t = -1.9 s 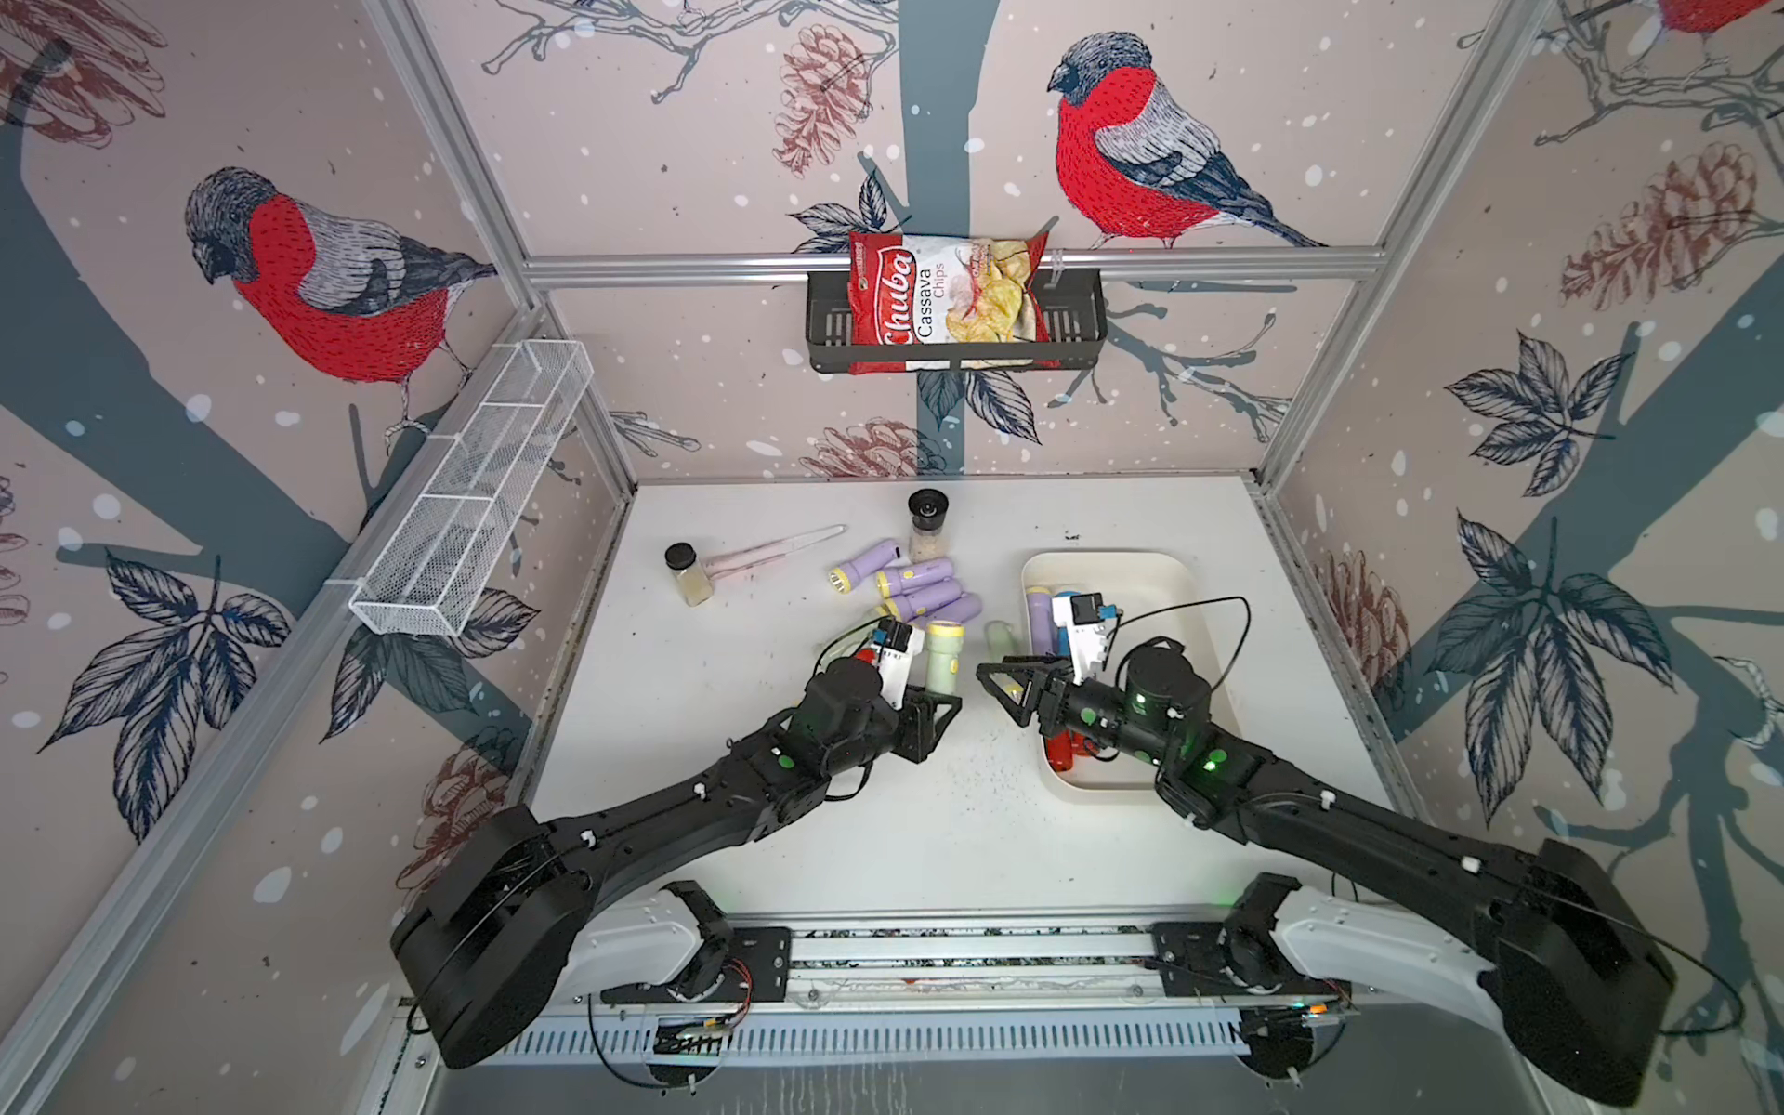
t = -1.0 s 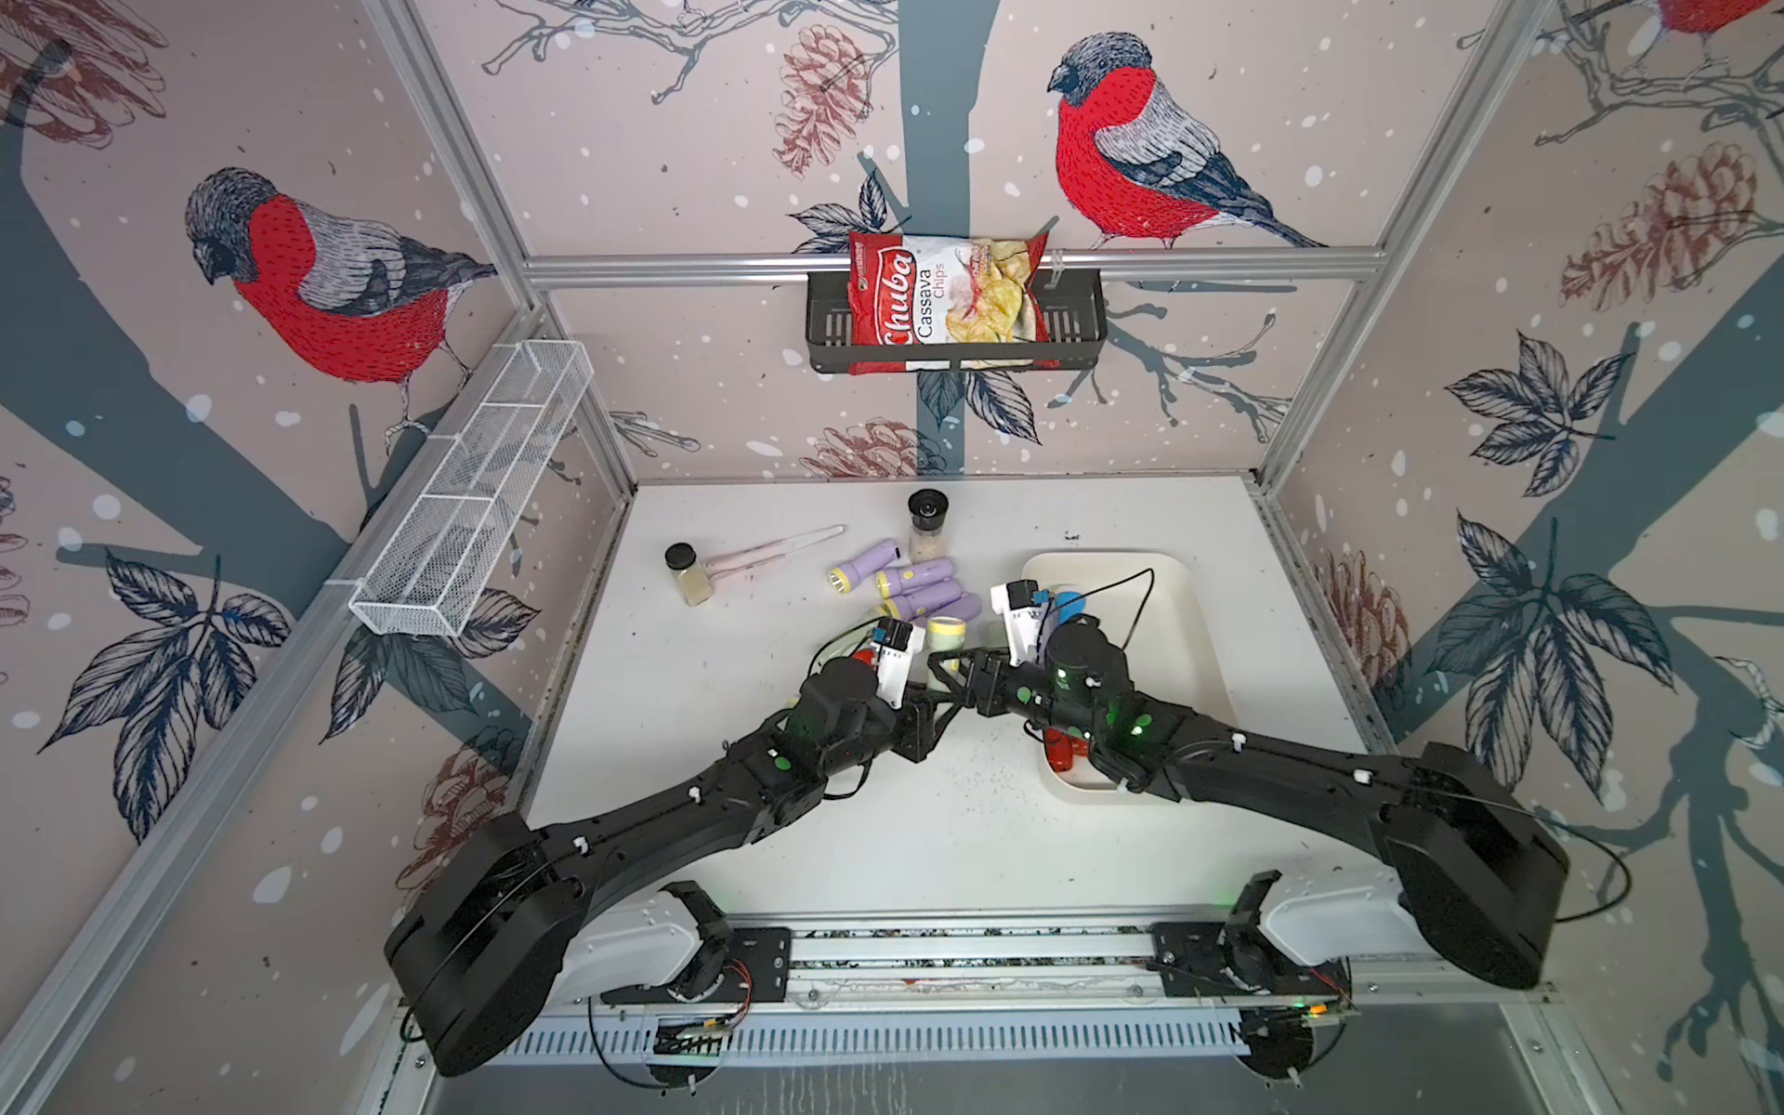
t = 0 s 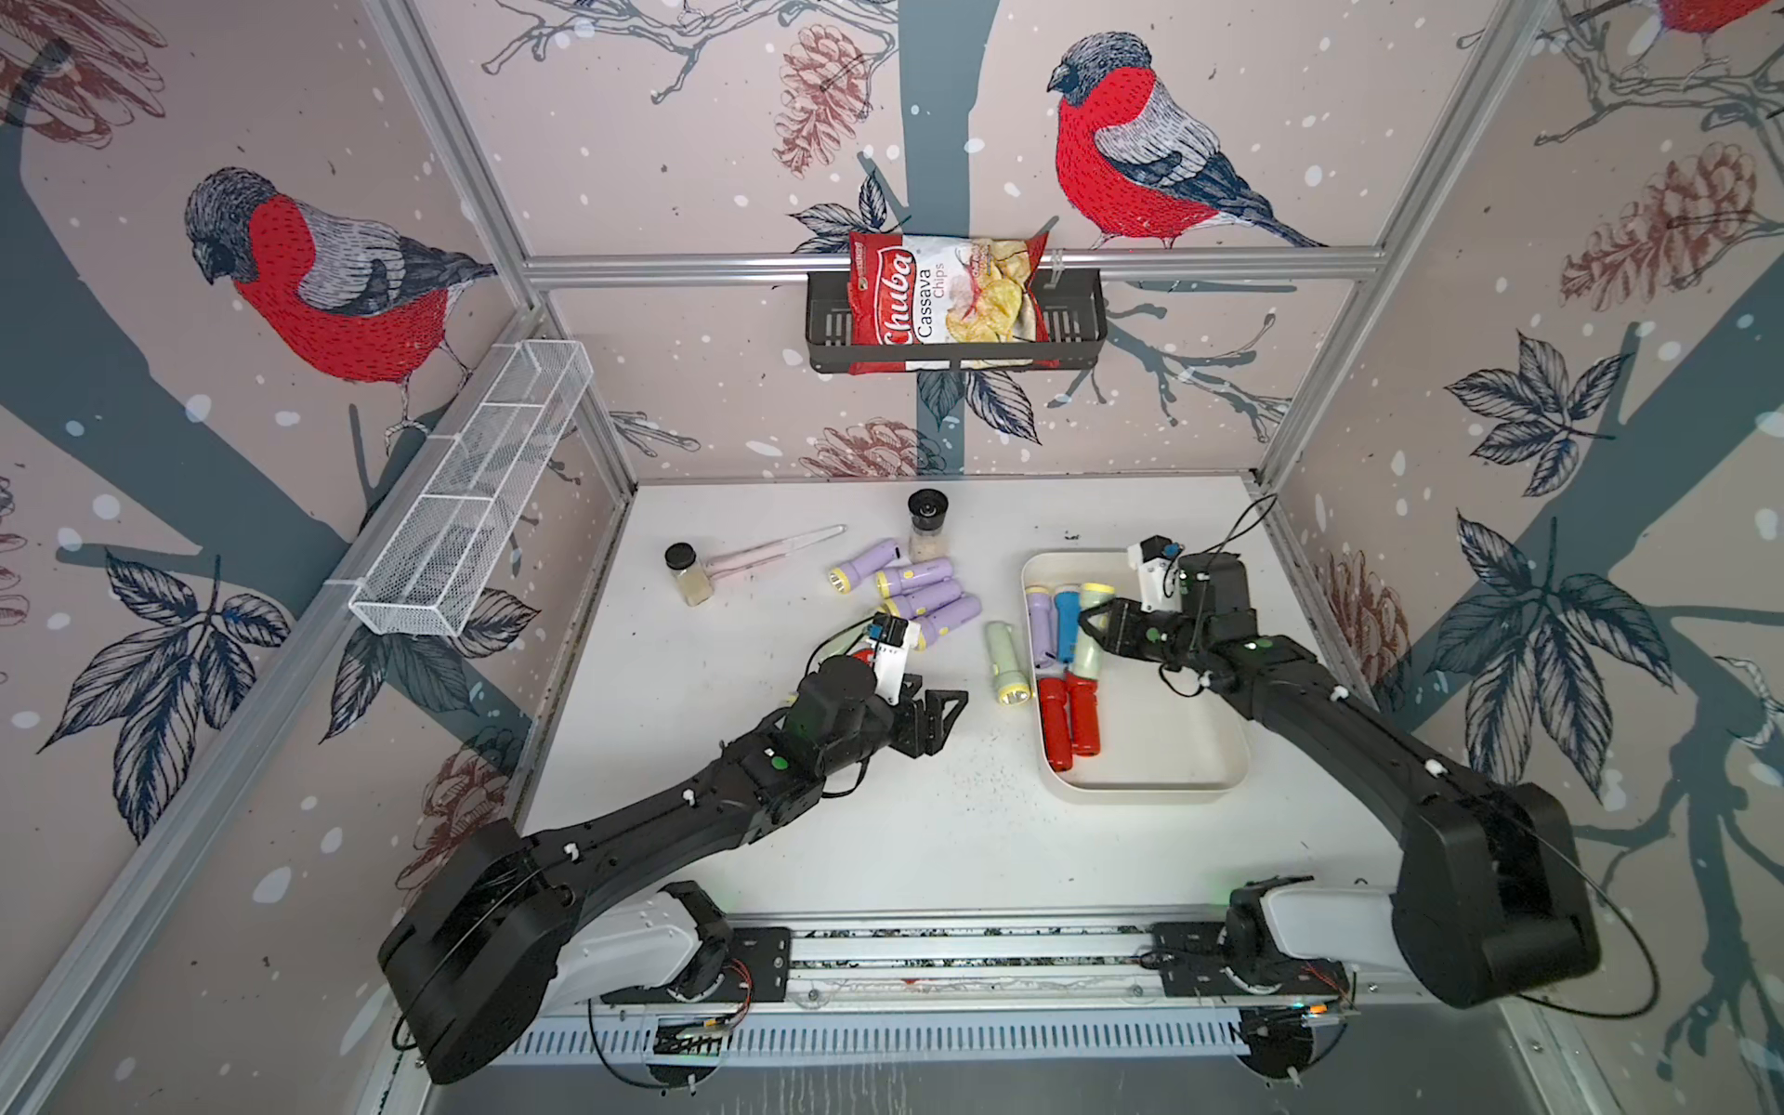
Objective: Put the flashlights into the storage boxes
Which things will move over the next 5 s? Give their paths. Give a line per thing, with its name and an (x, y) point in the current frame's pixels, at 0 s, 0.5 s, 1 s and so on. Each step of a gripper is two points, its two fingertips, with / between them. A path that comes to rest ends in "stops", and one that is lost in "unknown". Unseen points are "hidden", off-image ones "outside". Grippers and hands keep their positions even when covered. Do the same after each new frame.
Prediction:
pale green flashlight: (1090, 630) (1122, 690) (1118, 708) stops
robot's left gripper: (924, 680)/(966, 696) (929, 675)/(971, 690) (928, 677)/(970, 691) (912, 676)/(954, 687) (808, 703)/(854, 697) (754, 748)/(806, 739) (783, 761)/(824, 754) (799, 770)/(830, 764) (839, 731)/(864, 729) (907, 683)/(924, 693) (935, 682)/(949, 698)
robot's right gripper: (1082, 618)/(1099, 622) (1105, 689)/(1124, 692) (1099, 698)/(1127, 704) (1091, 669)/(1126, 673) (1002, 656)/(1035, 644) (982, 663)/(1015, 648) (986, 662)/(1019, 646) (985, 657)/(1017, 642) (991, 648)/(1022, 633) (972, 670)/(994, 647) (947, 681)/(963, 652)

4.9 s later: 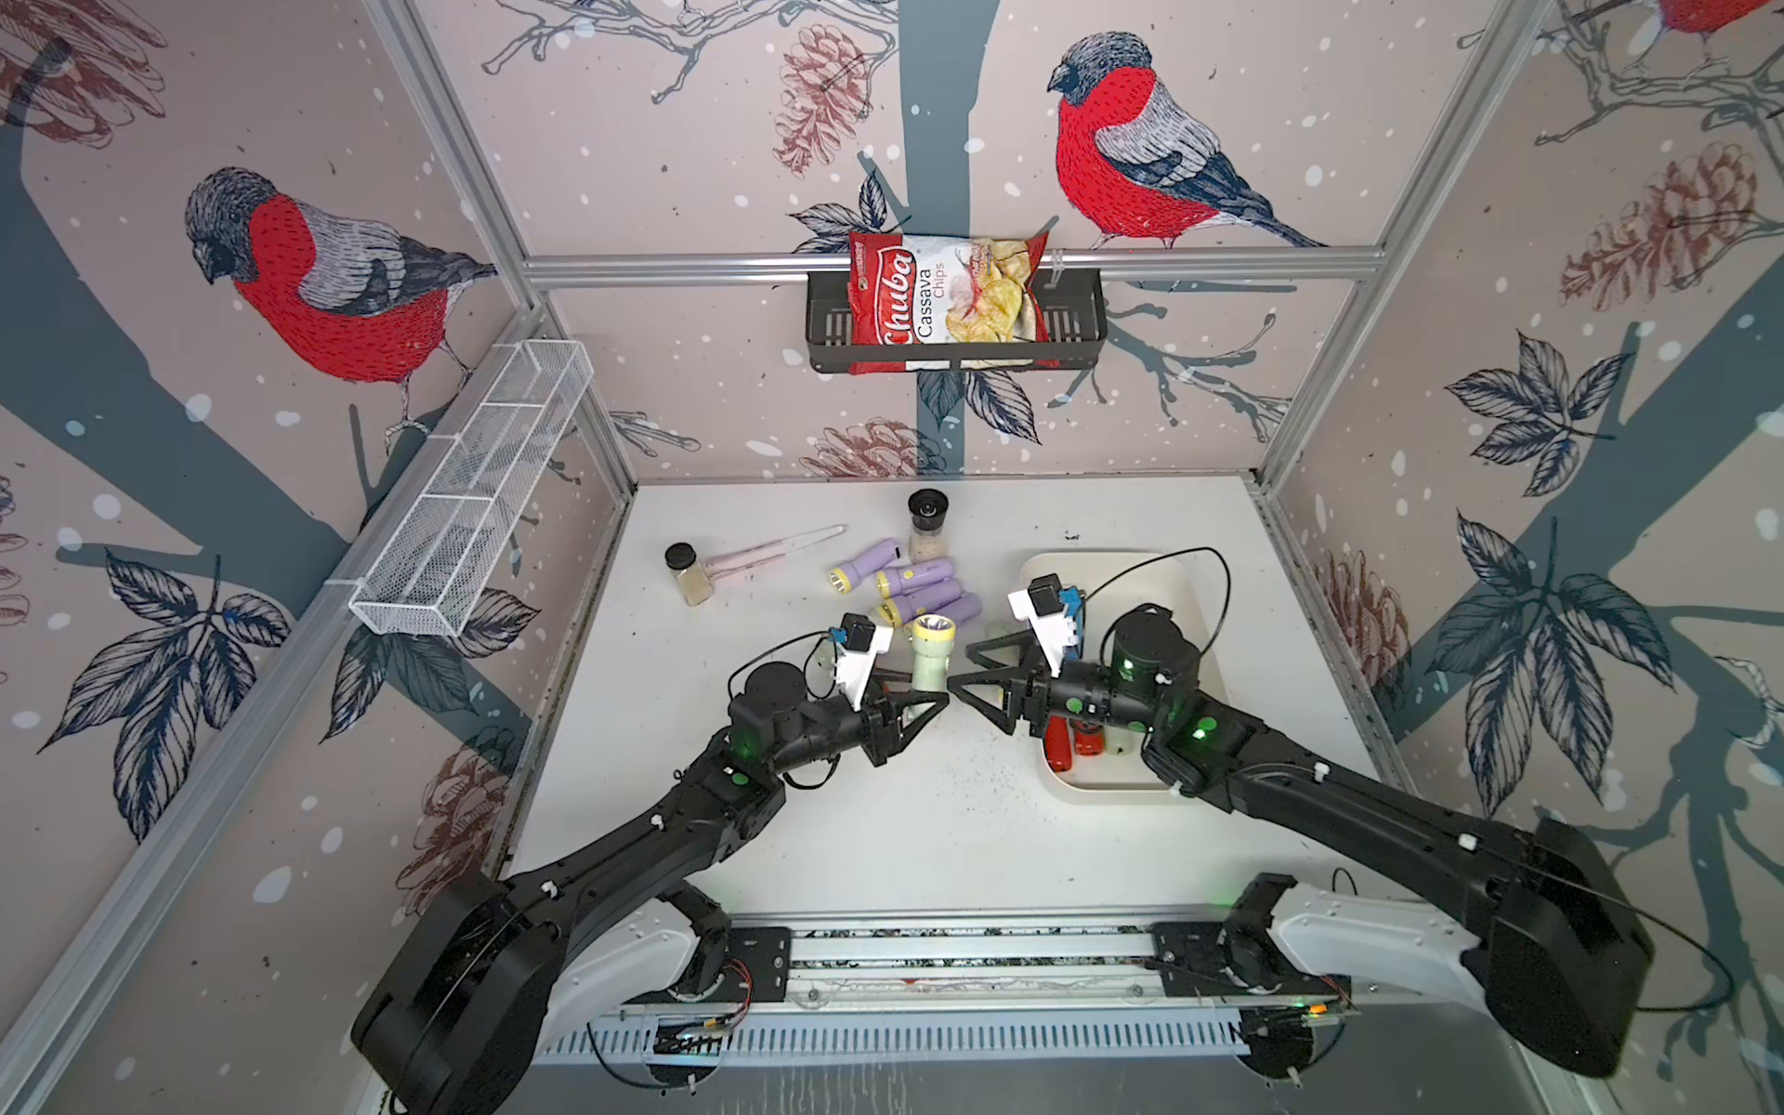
pale green flashlight: (928, 663) (939, 663) (947, 663) (1057, 614) (1106, 614) (1117, 619) (1105, 623) (1101, 624) (1101, 624) (1101, 624) hidden
robot's left gripper: (933, 682)/(947, 697) (944, 683)/(956, 702) (936, 677)/(958, 708) (900, 652)/(949, 681) (888, 653)/(944, 673) (884, 654)/(940, 673) (885, 656)/(941, 674) (888, 653)/(944, 666) (865, 667)/(919, 667) (866, 684)/(911, 682) (869, 695)/(898, 694)
robot's right gripper: (949, 681)/(966, 652) (931, 686)/(942, 657) (936, 678)/(943, 661) (1045, 606)/(1060, 602) (1120, 623)/(1140, 626) (1101, 608)/(1121, 610) (1089, 616)/(1114, 620) (1080, 609)/(1112, 614) (1046, 608)/(1081, 604) (1015, 617)/(1050, 613) (1016, 629)/(1051, 624)

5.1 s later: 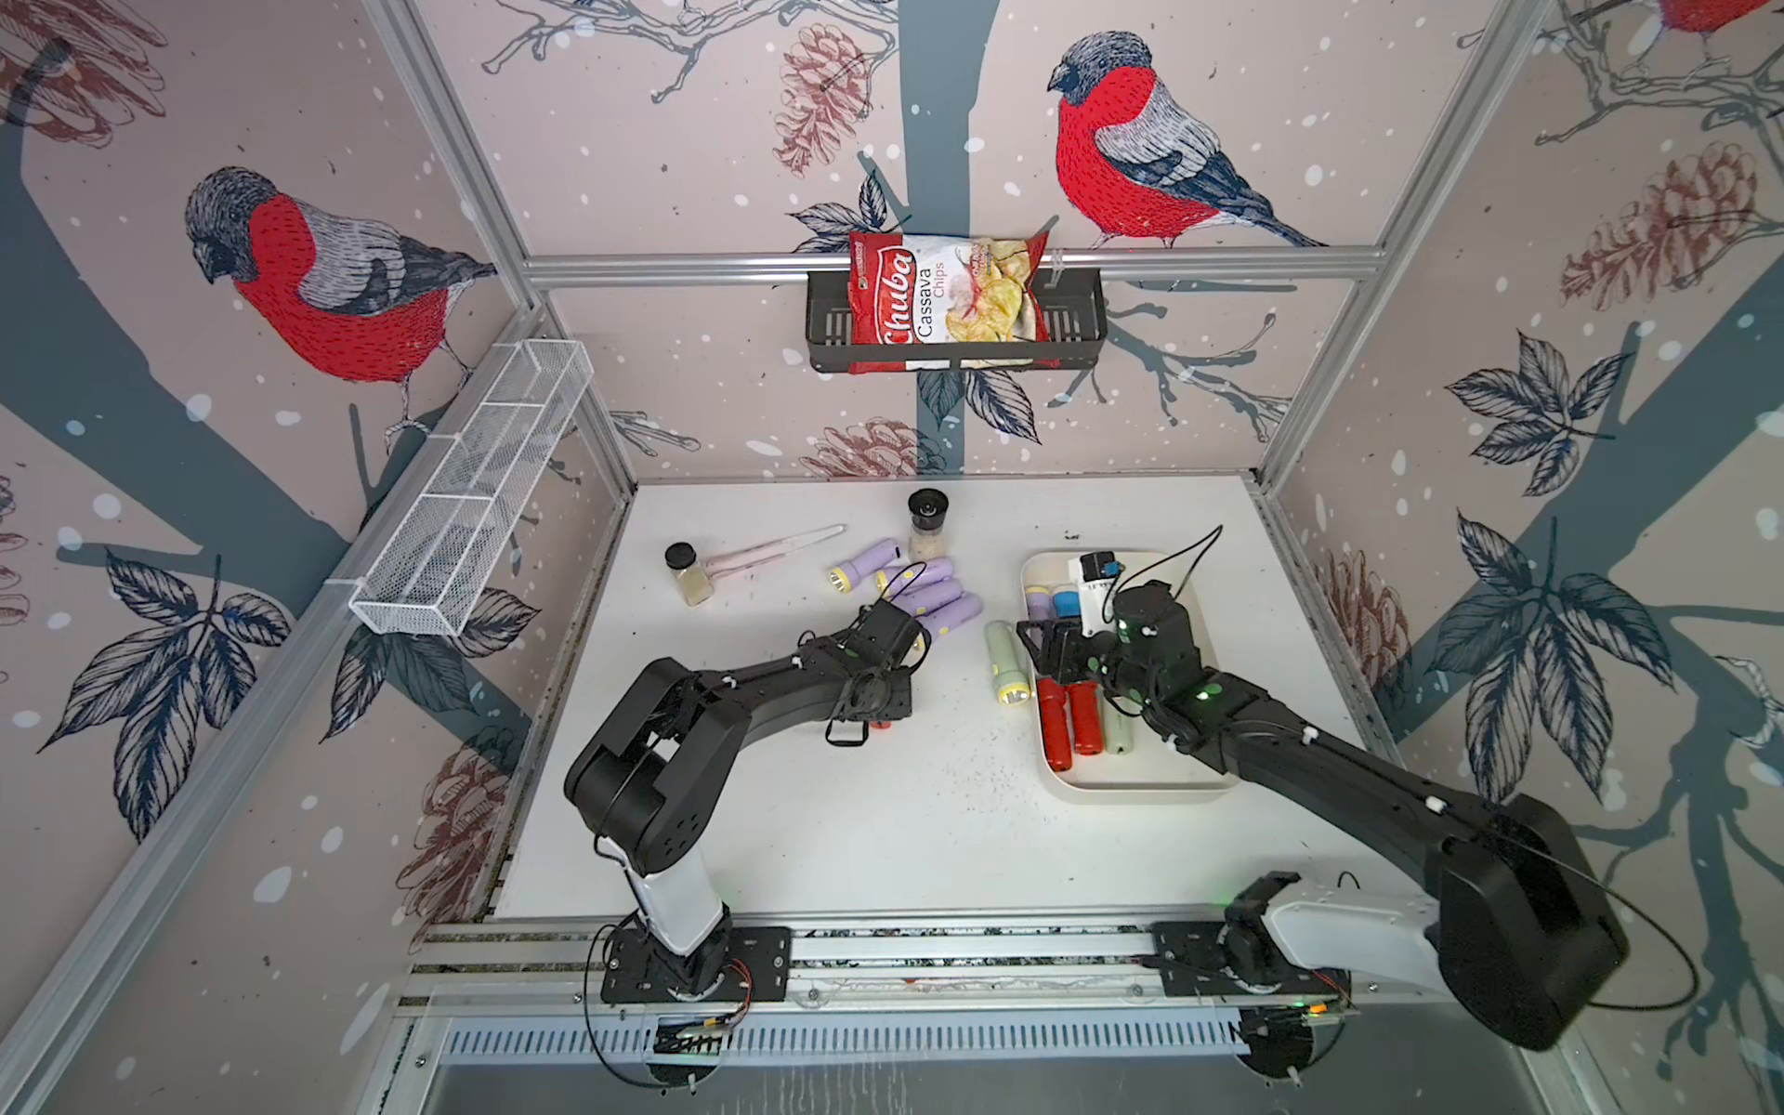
red flashlight: (873, 689) (900, 672) (915, 660) (917, 657) (919, 655) (967, 632) (1051, 610) (1102, 614) (1141, 616) stops
robot's left gripper: (873, 700)/(893, 699) (894, 686)/(913, 689) (918, 669)/(934, 677) (917, 668)/(933, 676) (916, 666)/(932, 674) (891, 652)/(944, 681) (870, 654)/(926, 670) (898, 643)/(949, 658) (895, 643)/(947, 658) stops
robot's right gripper: (1019, 626)/(1054, 622) (1000, 627)/(1031, 617) (936, 651)/(963, 639) (917, 651)/(940, 649) (904, 647)/(921, 647) (919, 632)/(935, 632) (1044, 599)/(1063, 601) (1152, 614)/(1173, 619) (1127, 605)/(1146, 609) (1114, 605)/(1141, 611) (1111, 583)/(1144, 589)

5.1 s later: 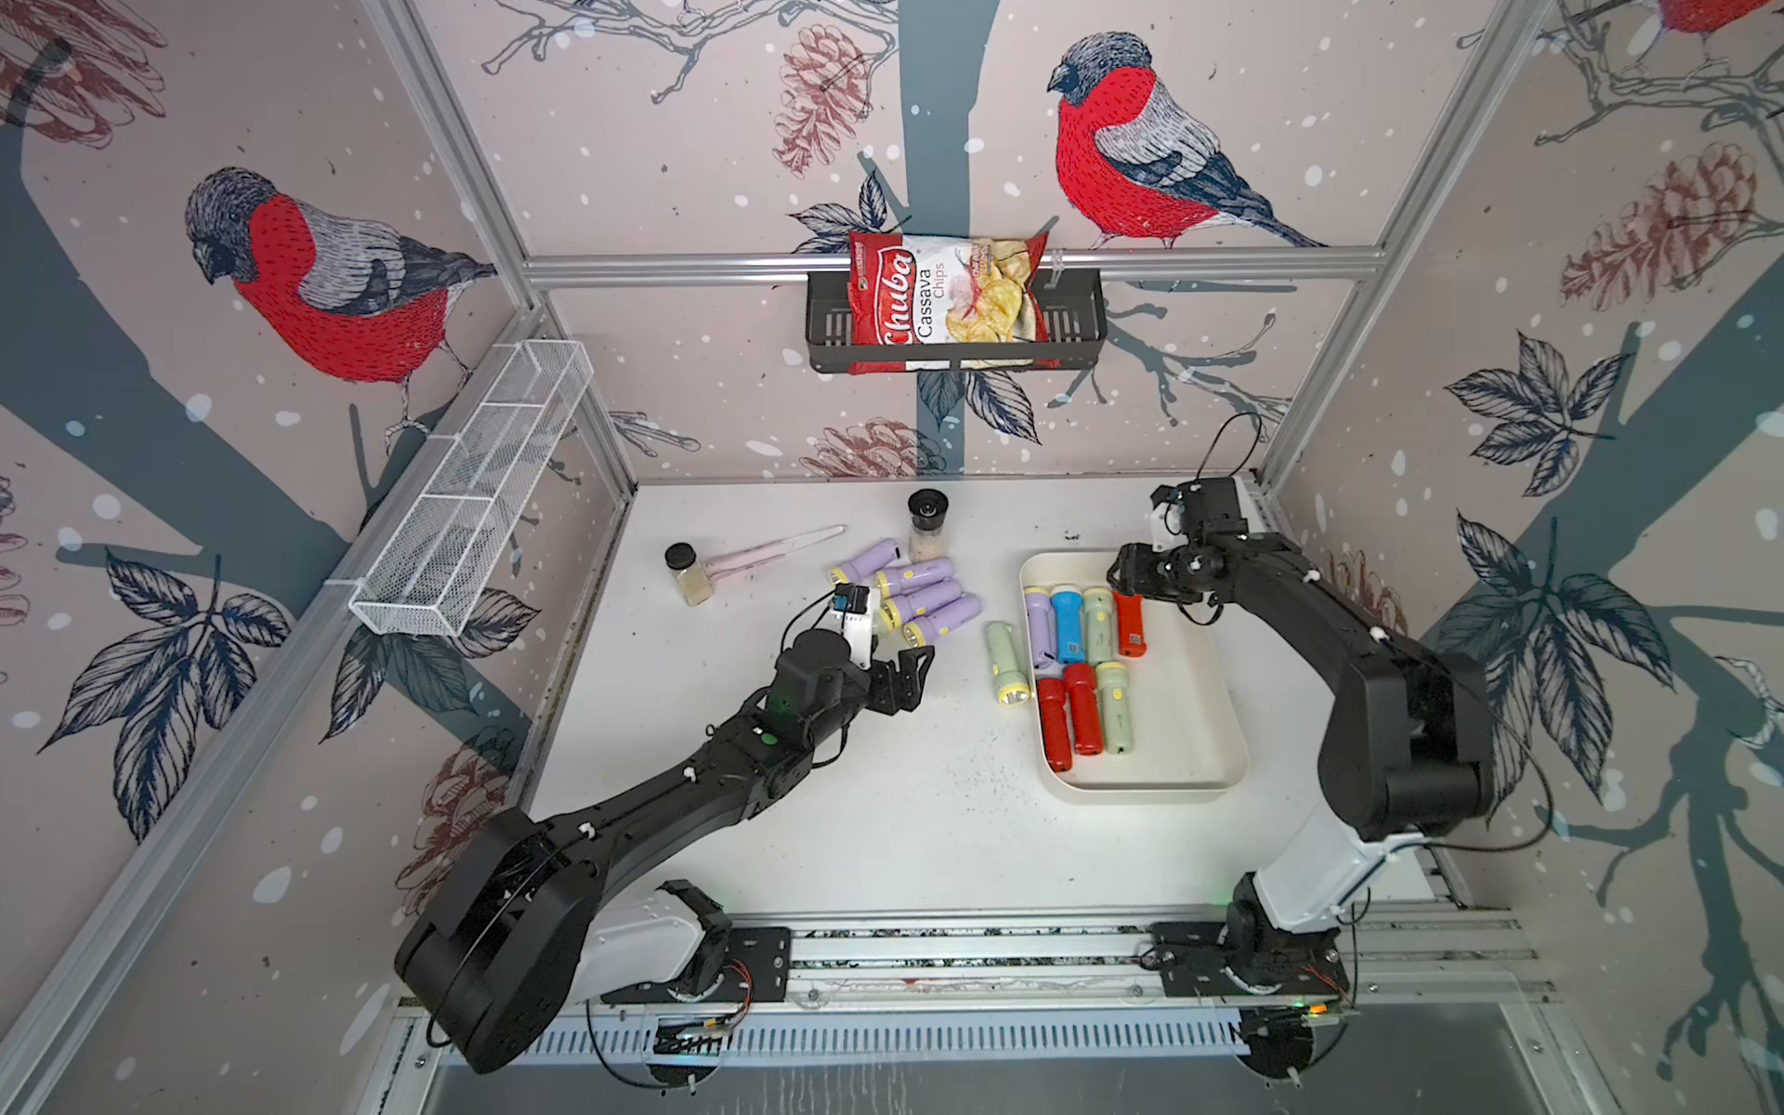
pale green flashlight: (856, 636) (856, 636) (856, 636) (856, 636) (856, 636) (856, 636) (869, 634) (883, 653) (888, 664) (891, 661) (904, 648)
robot's left gripper: (878, 638)/(930, 649) (852, 646)/(900, 647) (826, 630)/(873, 629) (827, 630)/(866, 633) (826, 643)/(860, 647) (840, 658)/(867, 662) (845, 657)/(868, 661) (878, 673)/(899, 678) stops
robot's right gripper: (1107, 576)/(1141, 582) (1021, 622)/(1056, 614) (971, 639)/(1005, 625) (976, 648)/(1010, 634) (978, 653)/(1012, 639) (982, 653)/(1015, 640) (987, 650)/(1020, 636) (950, 646)/(979, 636) (910, 652)/(938, 645) (882, 650)/(910, 649) (874, 646)/(891, 645)

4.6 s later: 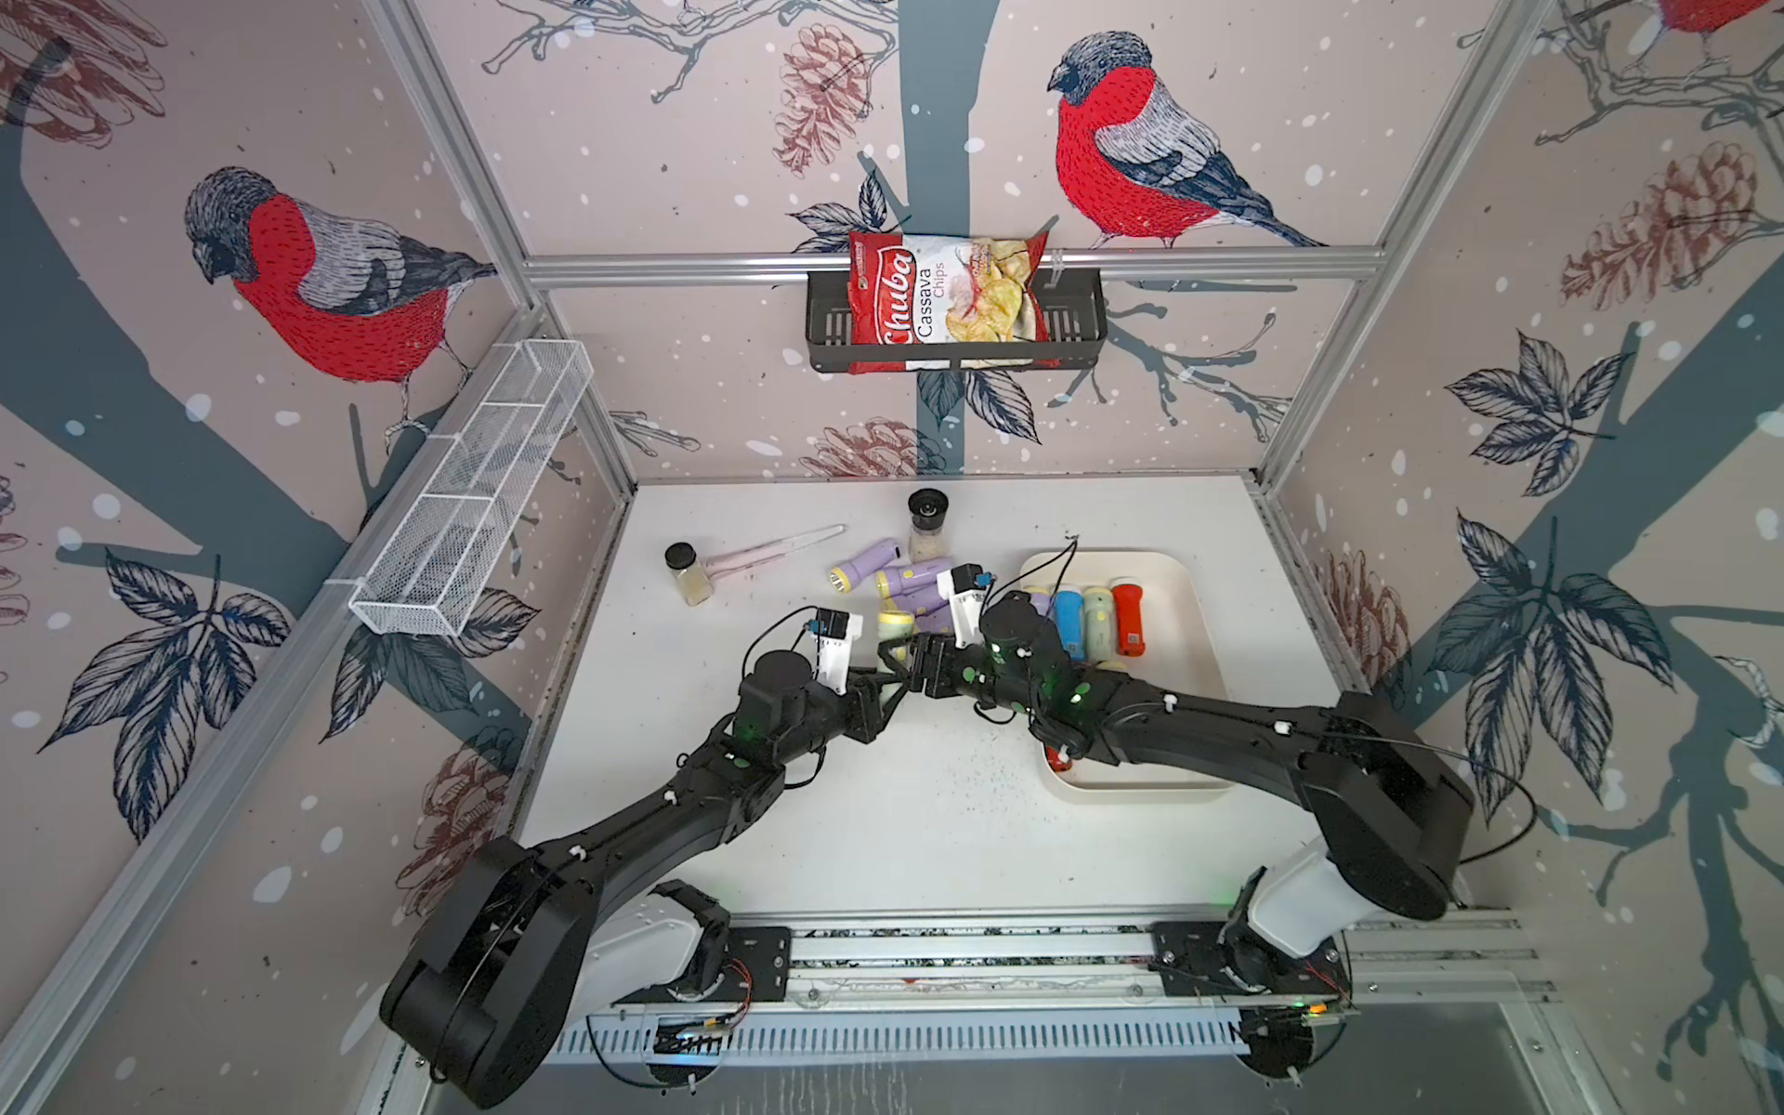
pale green flashlight: (892, 661) (907, 645) (968, 623) (1107, 634) (1147, 692) stops
robot's left gripper: (890, 674)/(909, 679) (891, 670)/(910, 677) (888, 660)/(927, 674) (965, 654)/(1002, 675) (976, 660)/(1012, 681) (973, 661)/(1009, 684) (960, 651)/(999, 673) (930, 650)/(971, 664) (888, 650)/(930, 655) (867, 651)/(910, 653) (834, 653)/(877, 649)
robot's right gripper: (880, 648)/(909, 647) (874, 645)/(890, 644) (944, 604)/(962, 604) (1129, 623)/(1150, 627) (1137, 677)/(1159, 682) (1130, 689)/(1162, 696) (1126, 664)/(1164, 672) (1028, 648)/(1064, 643) (969, 649)/(1005, 638) (945, 643)/(984, 632) (954, 632)/(979, 596)

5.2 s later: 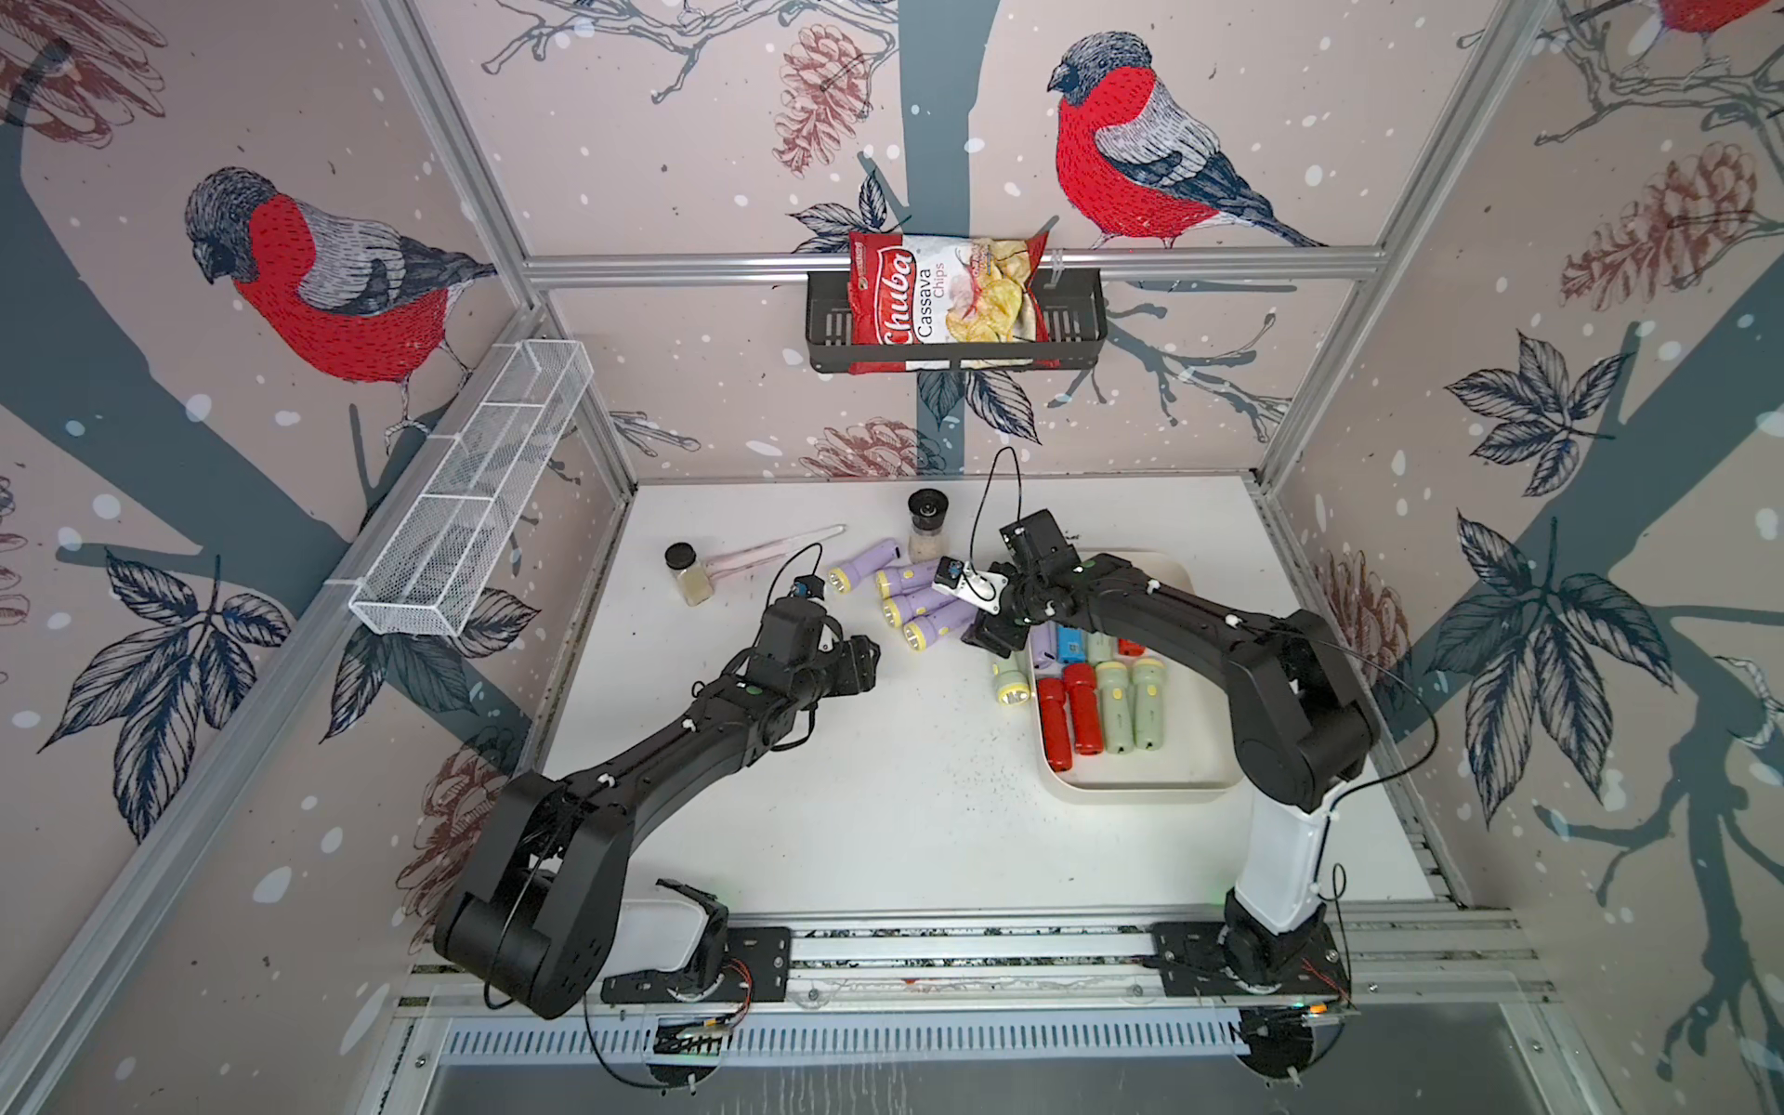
purple flashlight: (942, 619) (942, 624) (945, 636) (945, 638) (945, 624) (968, 621) (1012, 634) (1113, 640) (1162, 663) (1176, 692) (1179, 704)
robot's left gripper: (834, 654)/(877, 650) (826, 653)/(869, 648) (823, 655)/(866, 649) (822, 656)/(865, 651) (826, 651)/(868, 648) (845, 643)/(882, 642) (907, 653)/(943, 658) (963, 659)/(998, 669) stops
robot's right gripper: (964, 640)/(977, 596) (961, 635)/(960, 593) (954, 653)/(947, 614) (951, 650)/(945, 623) (955, 645)/(951, 621) (959, 627)/(966, 601) (999, 657)/(1017, 644) (1094, 640)/(1114, 643) (1146, 664)/(1169, 672) (1159, 696)/(1182, 706) (1163, 709)/(1187, 719)

